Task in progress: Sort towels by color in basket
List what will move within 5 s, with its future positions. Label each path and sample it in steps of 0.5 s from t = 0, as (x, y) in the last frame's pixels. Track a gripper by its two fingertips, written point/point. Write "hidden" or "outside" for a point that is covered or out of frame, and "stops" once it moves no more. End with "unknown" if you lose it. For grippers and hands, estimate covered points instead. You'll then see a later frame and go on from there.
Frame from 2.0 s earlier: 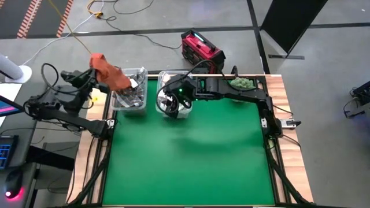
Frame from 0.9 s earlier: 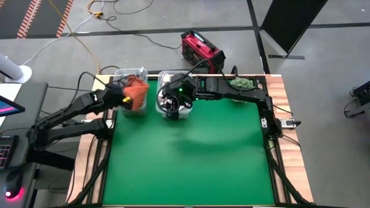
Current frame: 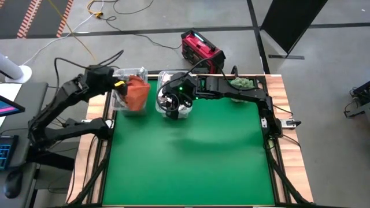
robot's left gripper: (118, 78)/(125, 81) (137, 91)/(143, 94) (137, 92)/(141, 95) (130, 72)/(134, 75) (137, 90)/(141, 91) (133, 74)/(136, 78) (139, 90)/(140, 94) (134, 84)/(135, 87) (137, 88)/(138, 91) (137, 85)/(138, 89) (136, 88)/(138, 92)
robot's right gripper: (160, 105)/(163, 97) (160, 105)/(162, 97) (160, 108)/(162, 100) (159, 107)/(161, 100) (164, 109)/(166, 100) (165, 104)/(168, 96) (165, 108)/(167, 100) (167, 105)/(169, 99) (176, 94)/(178, 88) (178, 95)/(180, 88) (198, 79)/(201, 73)

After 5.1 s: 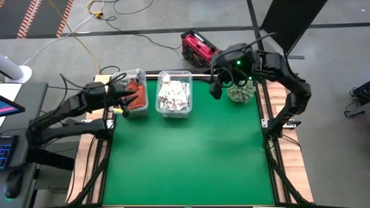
robot's left gripper: (137, 92)/(138, 95) (145, 84)/(147, 88) (142, 96)/(143, 99) (139, 103)/(139, 106) (146, 108)/(146, 111) (148, 114)/(149, 117) (149, 115)/(149, 118) stops
robot's right gripper: (200, 79)/(203, 73) (205, 88)/(207, 83) (217, 93)/(218, 90) (222, 103)/(223, 101) (227, 103)/(227, 102) (225, 107)/(226, 106) (226, 107)/(226, 106) (228, 114)/(229, 113) stops

